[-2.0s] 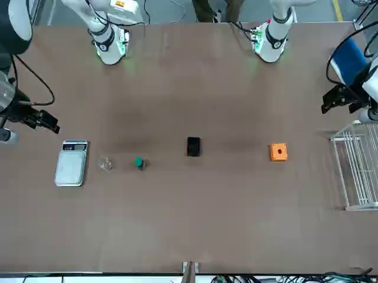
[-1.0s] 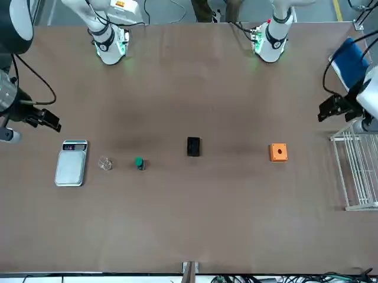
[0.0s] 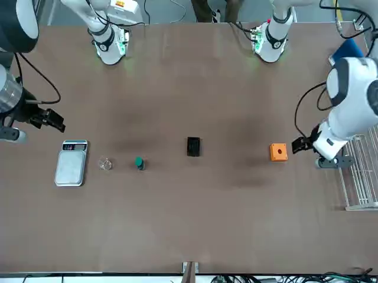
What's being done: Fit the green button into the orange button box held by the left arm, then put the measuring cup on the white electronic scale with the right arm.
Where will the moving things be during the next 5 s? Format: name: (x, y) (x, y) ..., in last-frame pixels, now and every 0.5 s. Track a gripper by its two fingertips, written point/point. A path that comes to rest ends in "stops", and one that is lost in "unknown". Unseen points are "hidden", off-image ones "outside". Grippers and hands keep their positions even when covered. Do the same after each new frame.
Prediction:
left gripper: (63, 132)/(65, 126) (64, 132)/(65, 126) (86, 141)/(88, 134) (119, 162)/(122, 156) (142, 171)/(144, 163) stops
right gripper: (292, 147)/(294, 153) (281, 149)/(282, 155) (273, 148)/(276, 156) (271, 148)/(277, 155) (272, 149)/(282, 154) (272, 149)/(283, 153) stops

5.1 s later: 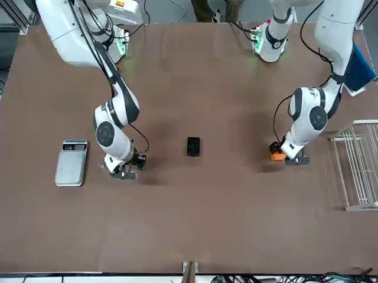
green push button: (139, 163) (139, 163) (141, 161) (160, 149) hidden hidden hidden hidden hidden hidden hidden
orange button box: (279, 152) (279, 152) (279, 153) (280, 159) (281, 165) (276, 169) (270, 171) stops
left gripper: (142, 169)/(144, 162) (142, 169)/(144, 162) (142, 165)/(146, 159) (159, 155)/(165, 149) (179, 147)/(185, 142) (191, 145)/(197, 139) (193, 144)/(200, 138) stops
right gripper: (270, 150)/(286, 152) (270, 151)/(286, 152) (270, 152)/(286, 153) (271, 158)/(287, 159) (271, 163)/(288, 164) (266, 167)/(283, 168) (261, 170)/(277, 171) stops

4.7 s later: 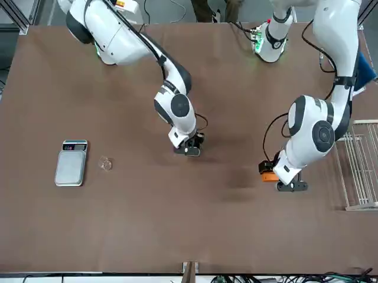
orange button box: (270, 173) (266, 172) (262, 171) (256, 169) (240, 163) (222, 157) hidden (196, 141) stops
left gripper: (194, 146)/(200, 141) (193, 147)/(201, 141) (193, 149)/(202, 142) (187, 150)/(197, 142) (159, 148)/(166, 139) (125, 146)/(129, 136) (73, 135)/(75, 128) (54, 127)/(56, 121) (68, 142)/(69, 136) (86, 158)/(88, 152) (102, 167)/(104, 160)
right gripper: (260, 171)/(277, 172) (257, 170)/(273, 172) (253, 169)/(269, 170) (246, 167)/(263, 168) (230, 162)/(247, 163) (213, 154)/(229, 157) (193, 147)/(209, 148) (189, 141)/(204, 142) stops

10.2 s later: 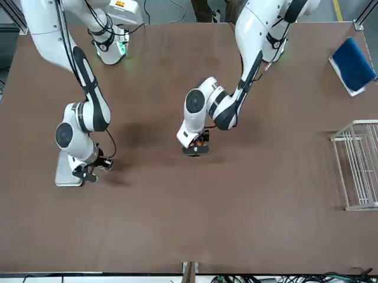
clear measuring cup: (106, 166) (106, 166) (103, 166) (88, 166) (74, 166) (66, 166) (66, 169) stops
left gripper: (108, 170)/(111, 163) (108, 170)/(111, 163) (105, 170)/(108, 163) (90, 169)/(93, 162) (76, 168)/(78, 161) (68, 168)/(70, 161) (67, 171)/(69, 163) (67, 172)/(68, 165) (68, 172)/(70, 164) (73, 170)/(73, 161) (71, 168)/(72, 159)

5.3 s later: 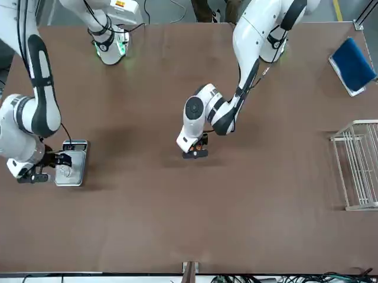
left gripper: (70, 166)/(71, 158) (64, 153)/(65, 148) (57, 135)/(59, 130) (54, 132)/(56, 126) (51, 130)/(53, 124) (47, 128)/(49, 121) (44, 128)/(46, 122) (43, 129)/(44, 123) (40, 129)/(42, 123) (39, 128)/(41, 122) (43, 127)/(45, 121)

